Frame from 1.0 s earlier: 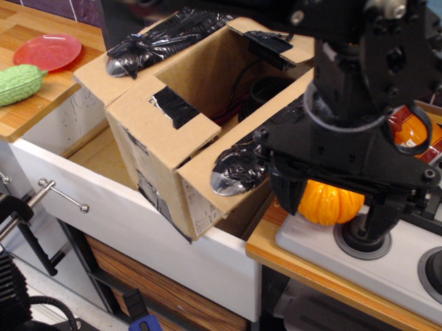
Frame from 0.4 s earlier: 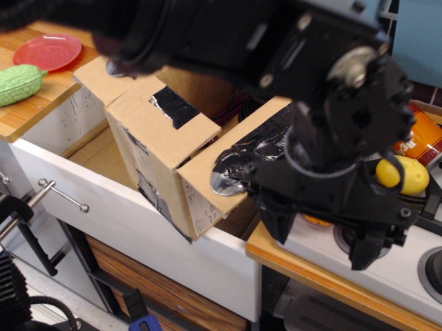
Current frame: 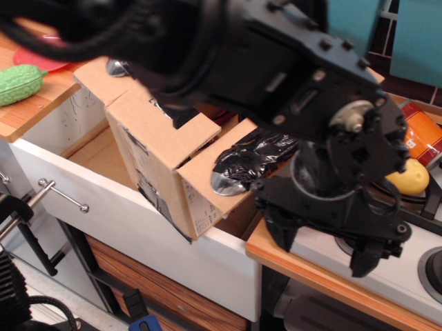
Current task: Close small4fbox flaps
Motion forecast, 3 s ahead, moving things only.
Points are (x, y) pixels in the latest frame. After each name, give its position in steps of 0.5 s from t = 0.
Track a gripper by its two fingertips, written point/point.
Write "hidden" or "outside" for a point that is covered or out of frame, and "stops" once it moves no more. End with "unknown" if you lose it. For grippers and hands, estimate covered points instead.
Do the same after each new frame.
cardboard box with taped flaps: (221, 114) (221, 114) (224, 101) (226, 97) (222, 101) stops
black robot gripper: (287, 251)/(358, 276) (283, 238)/(349, 263) (283, 211)/(344, 242) (279, 175)/(340, 209) (258, 131)/(316, 170) (241, 97)/(291, 136) (225, 88)/(271, 124)

